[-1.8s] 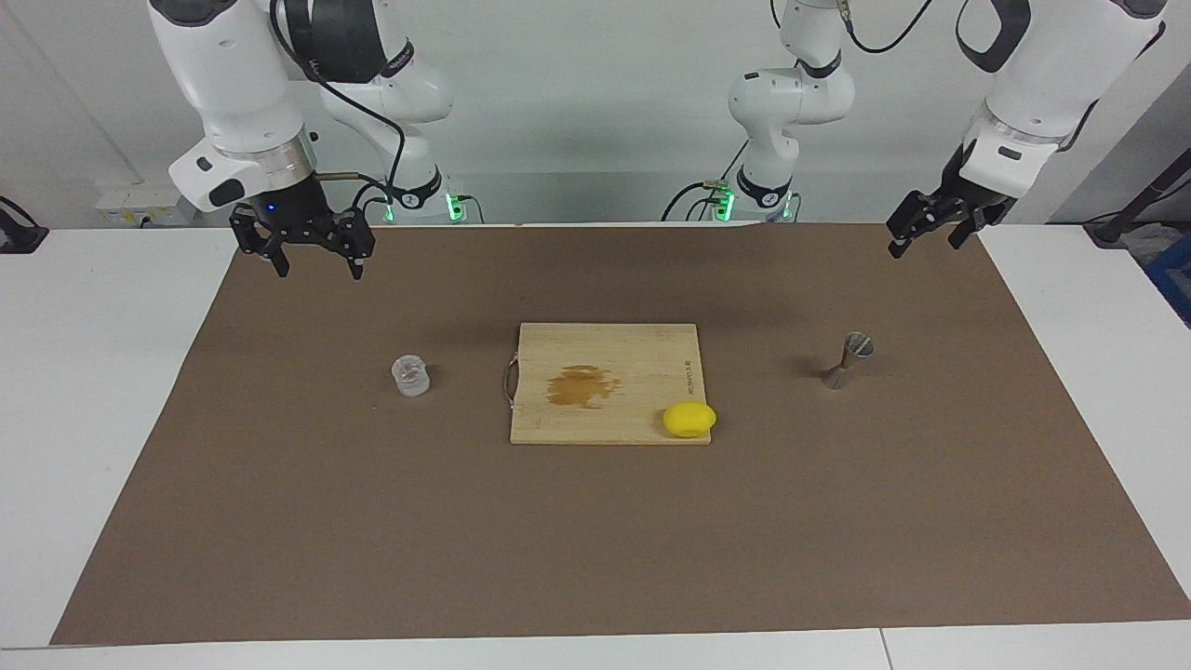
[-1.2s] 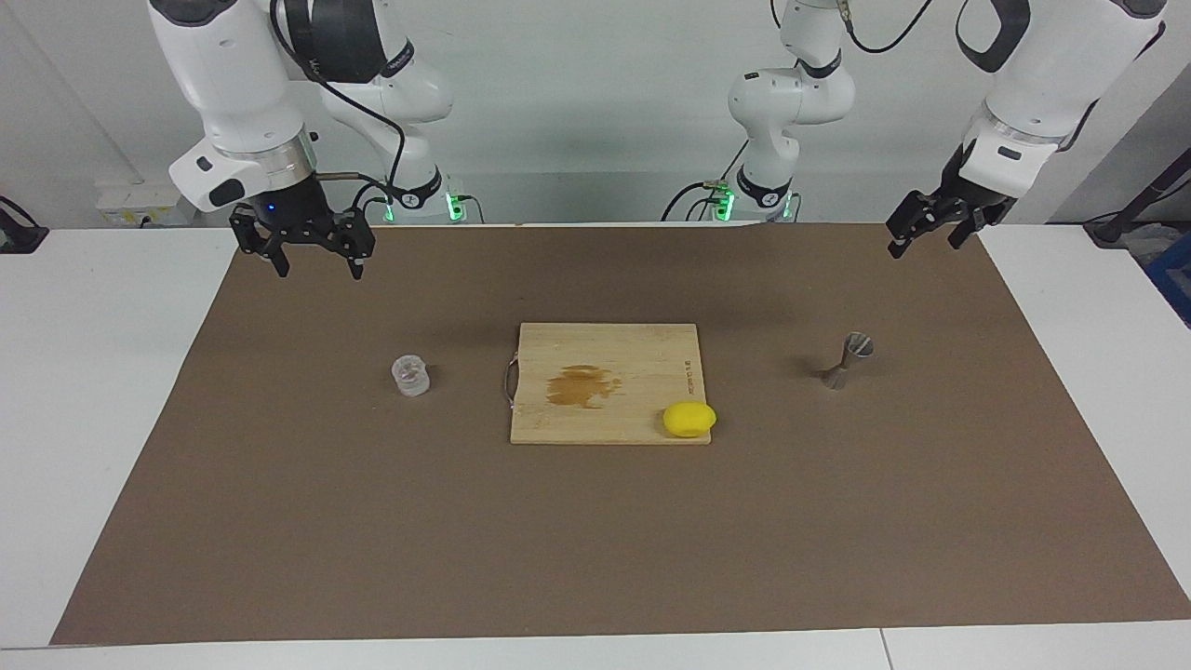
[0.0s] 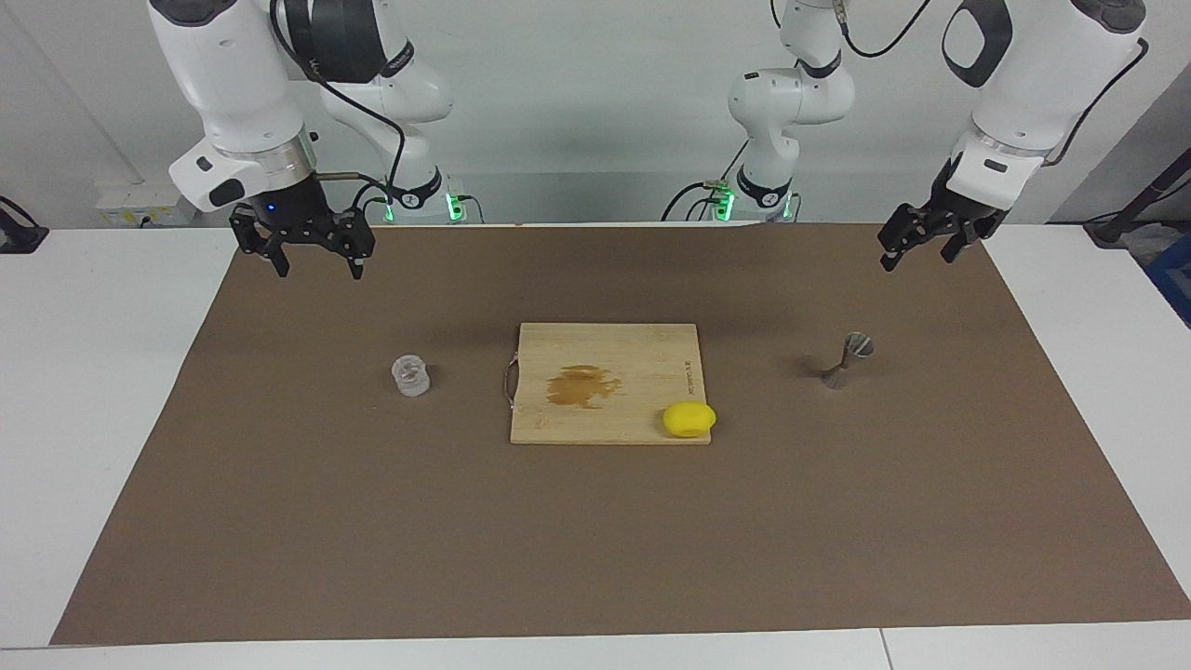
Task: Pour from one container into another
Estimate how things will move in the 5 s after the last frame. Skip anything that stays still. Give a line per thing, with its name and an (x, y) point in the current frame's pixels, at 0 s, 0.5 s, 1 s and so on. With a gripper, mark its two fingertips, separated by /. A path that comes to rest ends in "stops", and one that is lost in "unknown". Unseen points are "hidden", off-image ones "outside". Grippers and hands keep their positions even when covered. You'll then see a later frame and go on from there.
robot's left gripper: (891, 265)/(946, 256) (884, 293)/(938, 285) (885, 293)/(937, 285) (882, 292)/(934, 284) (882, 300)/(934, 291) (907, 325)/(957, 328) (918, 326)/(970, 348) (901, 320)/(942, 357) (881, 310)/(907, 357) (887, 303)/(909, 353) (869, 310)/(891, 359)

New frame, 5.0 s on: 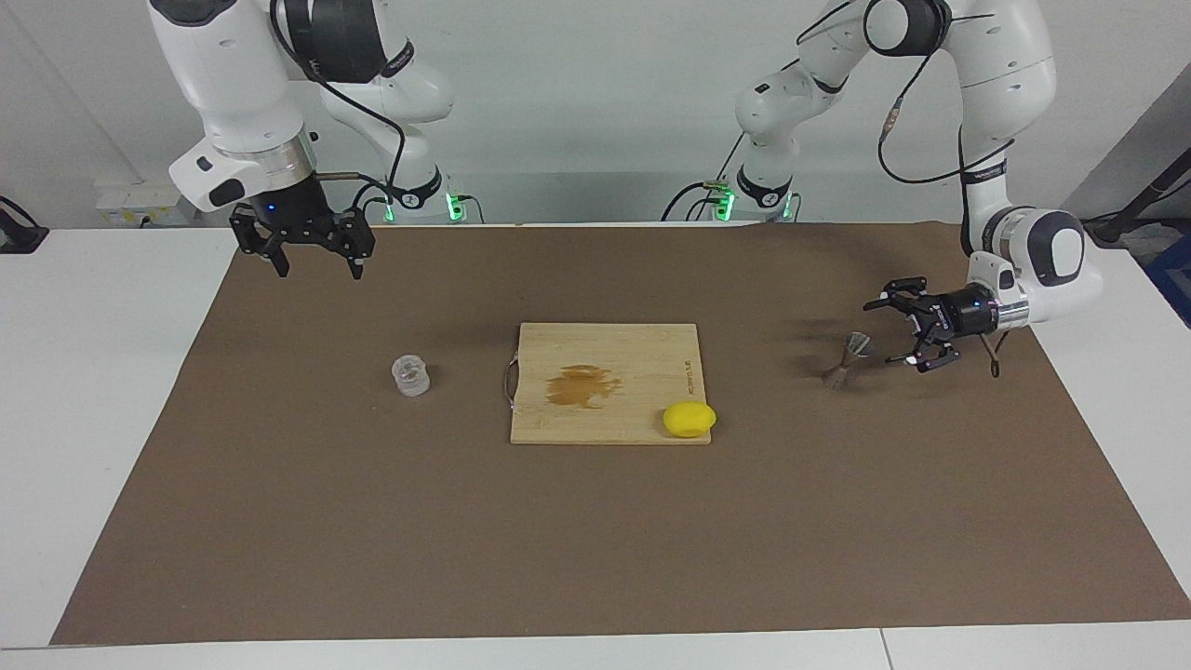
metal jigger: (849, 361) (849, 361) (849, 361) (849, 361) (849, 361) (847, 361) (847, 361) (850, 365) (835, 364) (796, 361) (756, 358)
robot's left gripper: (868, 310)/(889, 359) (851, 320)/(873, 365) (844, 317)/(864, 362) (848, 318)/(869, 362) (847, 321)/(865, 361) (846, 327)/(860, 358) (848, 333)/(859, 357) (852, 339)/(865, 363) (841, 338)/(852, 362) (805, 339)/(814, 365) (756, 329)/(761, 355)

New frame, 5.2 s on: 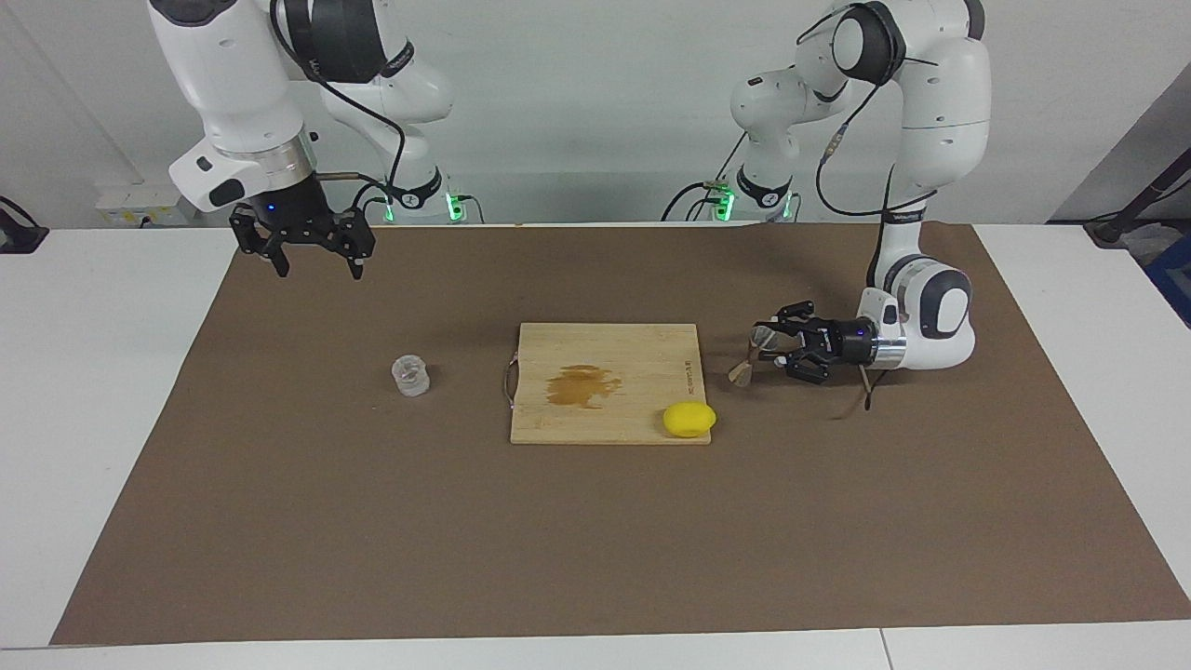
metal jigger: (750, 356) (694, 337) (643, 335) (598, 335) (588, 342) stops
robot's left gripper: (738, 322)/(742, 348) (696, 309)/(700, 335) (644, 310)/(649, 337) (596, 312)/(602, 338) (583, 317)/(590, 342) (582, 320)/(590, 345) (582, 323)/(590, 347) (586, 318)/(599, 357) (596, 321)/(613, 365) (629, 330)/(648, 373) (683, 330)/(701, 373)
robot's right gripper: (287, 271)/(355, 274) (287, 271)/(355, 274) (287, 271)/(355, 274) (287, 271)/(355, 274) (287, 271)/(355, 274) (287, 271)/(355, 274) (287, 271)/(355, 274) (264, 271)/(331, 276) (264, 271)/(331, 277) (297, 290)/(345, 313) (340, 313)/(350, 354)

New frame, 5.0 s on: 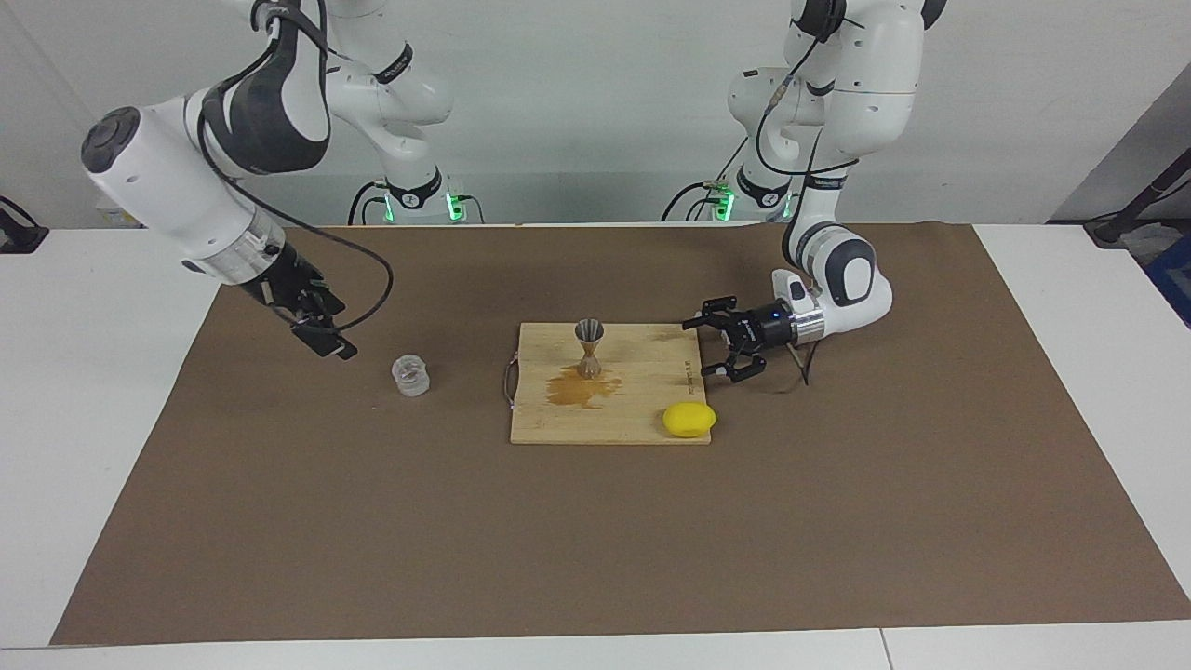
small clear cup: (411, 376) (411, 376) (411, 376) (411, 376) (411, 376) (411, 376) (412, 373) (420, 363) (462, 355) (512, 346) (556, 335)
robot's left gripper: (681, 331)/(699, 373) (746, 318)/(762, 359) (803, 313)/(817, 351) (845, 314)/(855, 350) (889, 285)/(898, 322) (880, 263)/(884, 303) (850, 234)/(863, 280) (842, 226)/(870, 273) (844, 222)/(892, 262) (862, 236)/(921, 256) (868, 238)/(927, 254)
robot's right gripper: (340, 311)/(351, 352) (351, 334)/(349, 381) (384, 356)/(383, 402) (396, 356)/(398, 400) (404, 351)/(407, 394) (413, 356)/(416, 389) (415, 362)/(417, 385) (425, 353)/(424, 377) (480, 347)/(479, 372) (528, 337)/(528, 362) (554, 327)/(557, 350)

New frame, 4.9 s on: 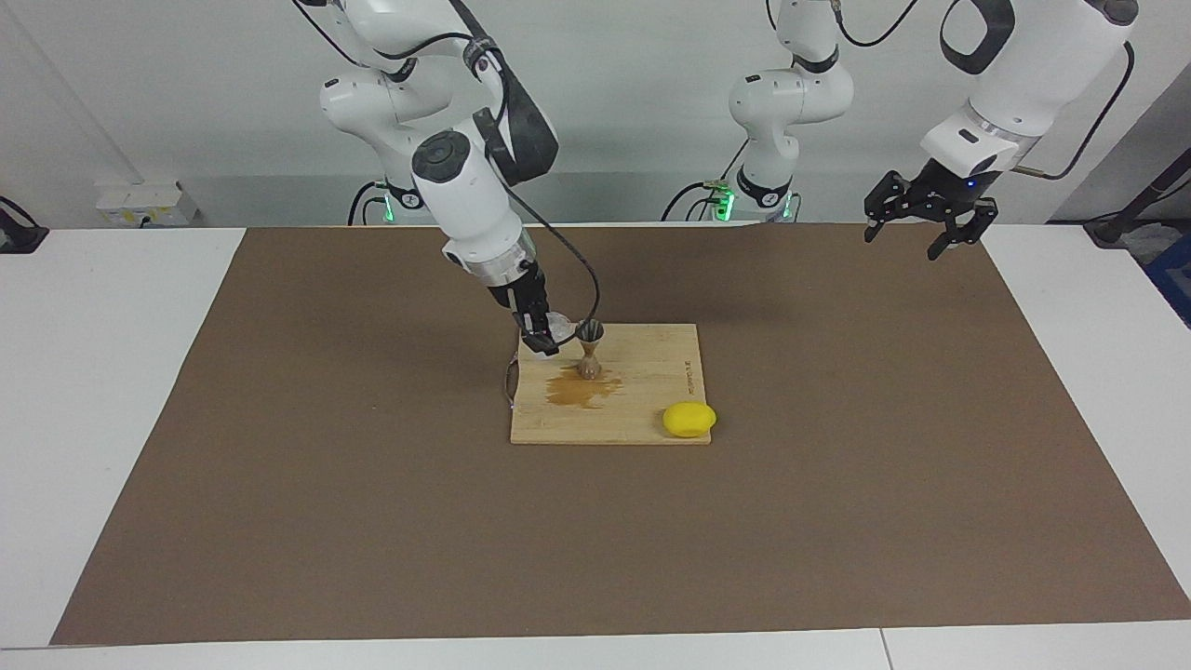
small clear cup: (555, 335) (560, 333) (559, 335) (563, 334) (558, 339) (554, 342) (483, 360) (414, 378) (394, 385) stops
robot's left gripper: (872, 238)/(931, 254) (857, 238)/(916, 254) (878, 244)/(940, 252) (880, 255)/(942, 262) (880, 296)/(939, 299) (887, 300)/(943, 297) (895, 271)/(953, 268) stops
robot's right gripper: (550, 329)/(553, 352) (556, 325)/(562, 347) (554, 328)/(563, 348) (560, 326)/(572, 344) (557, 332)/(564, 353) (547, 341)/(549, 365) (482, 360)/(479, 385) (421, 368)/(417, 392) (399, 375)/(394, 399) (375, 366)/(359, 410) (368, 346)/(369, 385)

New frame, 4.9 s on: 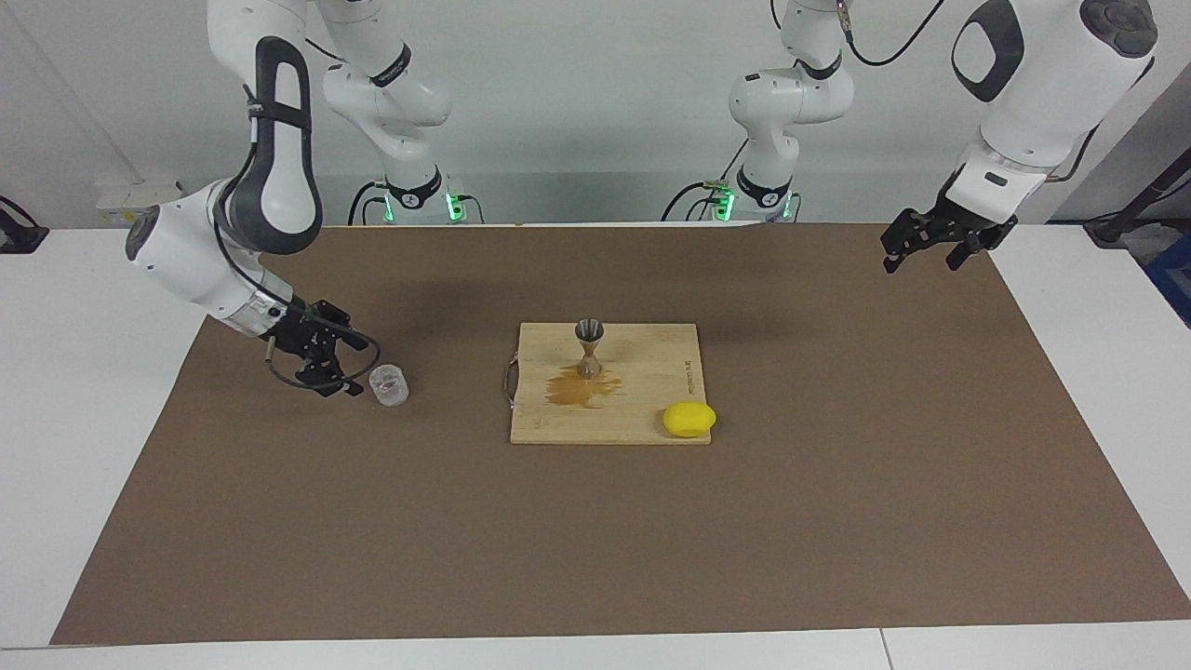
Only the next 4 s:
robot's right gripper: (364, 349)/(359, 390) (380, 342)/(420, 362) (345, 317)/(401, 328) (317, 270)/(379, 281) (320, 257)/(383, 262) (316, 259)/(380, 262) stops

